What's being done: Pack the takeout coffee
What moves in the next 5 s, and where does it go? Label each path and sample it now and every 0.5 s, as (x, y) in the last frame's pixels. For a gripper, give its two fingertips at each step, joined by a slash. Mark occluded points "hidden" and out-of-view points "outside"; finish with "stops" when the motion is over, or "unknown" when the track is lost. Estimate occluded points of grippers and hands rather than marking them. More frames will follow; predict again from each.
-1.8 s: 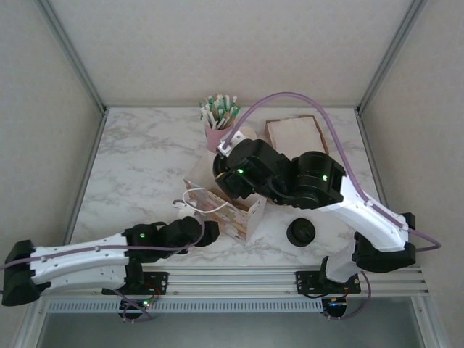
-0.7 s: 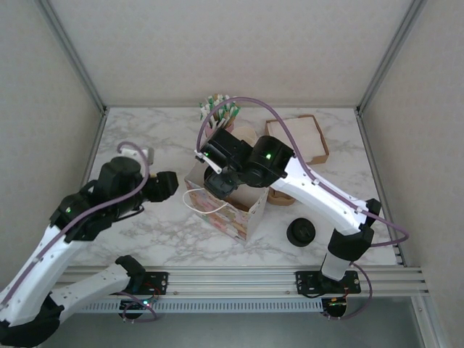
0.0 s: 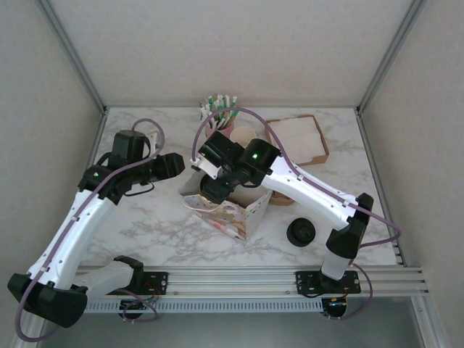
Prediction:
coffee cup with black lid: (212, 186) (212, 183) (220, 173) (220, 185) (221, 188) (221, 191) hidden hidden hidden hidden hidden
robot's left gripper: (164, 167)/(178, 163) (169, 179)/(182, 173) (170, 181)/(183, 176) (171, 182)/(184, 178) (175, 187)/(186, 182) (178, 192)/(188, 187) (180, 196)/(189, 191) stops
robot's right gripper: (212, 192)/(223, 176) (212, 187)/(223, 171) (219, 177)/(231, 162) (221, 191)/(231, 175) (222, 194)/(231, 178) (220, 198)/(228, 183) (216, 197)/(225, 183) (214, 198)/(223, 183) (212, 196)/(221, 181) stops

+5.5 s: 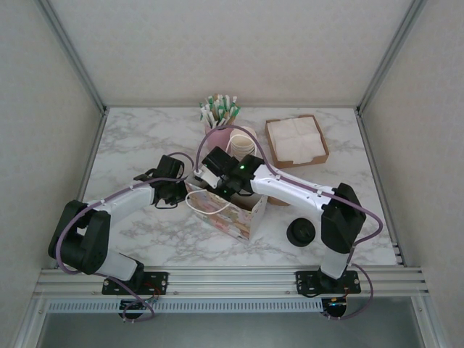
robot's left gripper: (180, 197)/(190, 193) (181, 197)/(191, 193) (179, 196)/(190, 192) (175, 193)/(185, 188) (171, 194)/(182, 189) (160, 171)/(172, 166) (199, 110)/(208, 110) (219, 112)/(226, 115) (221, 111)/(227, 113) (224, 111)/(229, 113) (225, 111)/(225, 111)
robot's right gripper: (211, 201)/(221, 188) (213, 204)/(223, 191) (212, 204)/(222, 192) (211, 202)/(227, 187) (208, 183)/(228, 168) (220, 155)/(240, 143) (270, 155)/(291, 146) (294, 178)/(315, 172) (294, 182)/(314, 175) stops

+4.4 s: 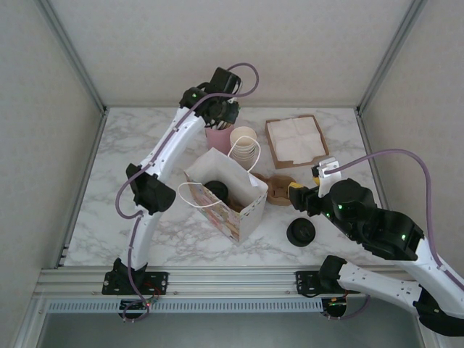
brown wrapped straw: (230, 122) (229, 121) (221, 104) (174, 101) (173, 148) (210, 179) (227, 188) (234, 202) stops
robot's left gripper: (223, 110)/(229, 111) (225, 112)/(225, 112) (217, 92)/(217, 92) (129, 76)/(129, 76) (150, 146)/(150, 146) (190, 156)/(190, 156) (219, 163)/(219, 163) (196, 152)/(226, 159) (167, 143)/(200, 147) (126, 152)/(158, 150) (119, 173)/(149, 167)
robot's right gripper: (292, 184)/(312, 177) (292, 184)/(312, 177) (293, 185)/(313, 179) (303, 184)/(323, 180) (315, 179)/(335, 179) (310, 184)/(331, 185) (311, 193)/(332, 193) (310, 194)/(333, 195) (302, 192)/(327, 190) (294, 160)/(320, 160) (290, 136)/(311, 140)

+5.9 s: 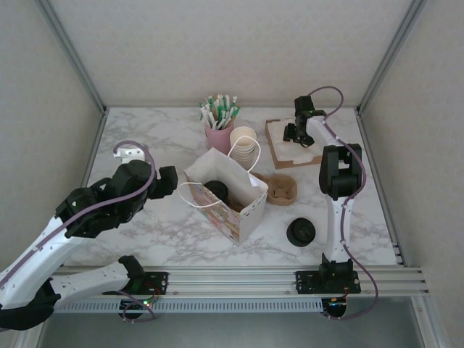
white paper napkin: (296, 140) (299, 130) (305, 122) (311, 131) (295, 143) (242, 149) (218, 164) (218, 176) (220, 184) (222, 191) (223, 193)
robot's left gripper: (133, 174)/(164, 168) (136, 170)/(165, 165) (142, 162)/(171, 158) (145, 170)/(173, 167) (145, 179)/(173, 175) (129, 191)/(156, 184) (130, 193)/(157, 186) (135, 192)/(161, 185) (137, 191)/(163, 184) (138, 191)/(165, 184) (135, 180)/(165, 175)
robot's right gripper: (289, 137)/(303, 140) (296, 135)/(299, 136) (311, 121)/(311, 121) (323, 137)/(323, 137) (309, 141)/(309, 141) (246, 142)/(246, 142) (219, 160)/(219, 160) (223, 173)/(223, 173) (228, 180)/(229, 180) (221, 181)/(233, 176) (235, 166)/(249, 159)

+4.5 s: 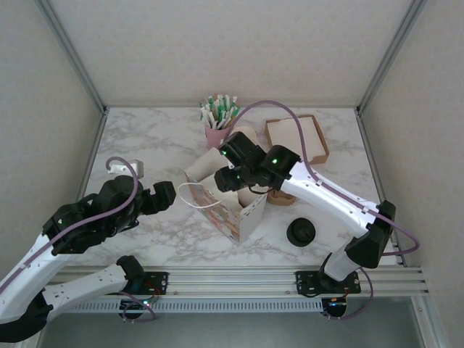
robot's left gripper: (138, 191)/(165, 184) (135, 181)/(165, 175) (113, 164)/(148, 156) (103, 161)/(138, 151) (99, 177)/(128, 163) (101, 183)/(127, 168) (117, 179)/(143, 170) (124, 173)/(150, 166) stops
robot's right gripper: (221, 181)/(233, 177) (234, 166)/(248, 160) (292, 165)/(326, 154) (312, 167)/(349, 160) (320, 159)/(352, 159) (320, 164)/(347, 171) (313, 169)/(339, 175) (308, 169)/(333, 173) stops

